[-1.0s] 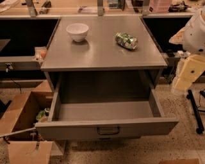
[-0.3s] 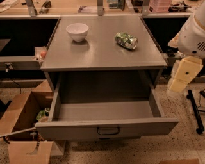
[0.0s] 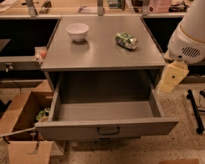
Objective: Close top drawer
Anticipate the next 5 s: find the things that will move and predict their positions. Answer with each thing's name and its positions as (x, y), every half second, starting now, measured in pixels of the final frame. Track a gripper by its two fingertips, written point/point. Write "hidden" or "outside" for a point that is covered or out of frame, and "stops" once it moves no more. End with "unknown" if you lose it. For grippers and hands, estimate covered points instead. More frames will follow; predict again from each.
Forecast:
gray top drawer: (106, 105) (106, 105) (106, 105) (106, 105) (106, 105) (106, 105) (106, 105) (106, 103) (105, 100) (105, 93) (105, 85)
robot gripper with yellow fingers: (161, 94)/(160, 84) (155, 98)/(154, 95) (154, 109)/(153, 106) (154, 109)/(154, 106) (154, 116)/(154, 113) (154, 126)/(154, 123) (151, 133)/(150, 130) (145, 129)/(145, 126) (141, 122)/(141, 120) (141, 118)/(141, 115) (140, 111)/(140, 108)

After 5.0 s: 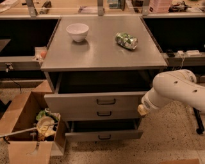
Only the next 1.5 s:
gray top drawer: (105, 85) (105, 84) (104, 81) (104, 78)
robot gripper with yellow fingers: (140, 111)/(140, 108) (137, 105)/(137, 102) (134, 98)/(134, 96) (133, 94)/(133, 92)

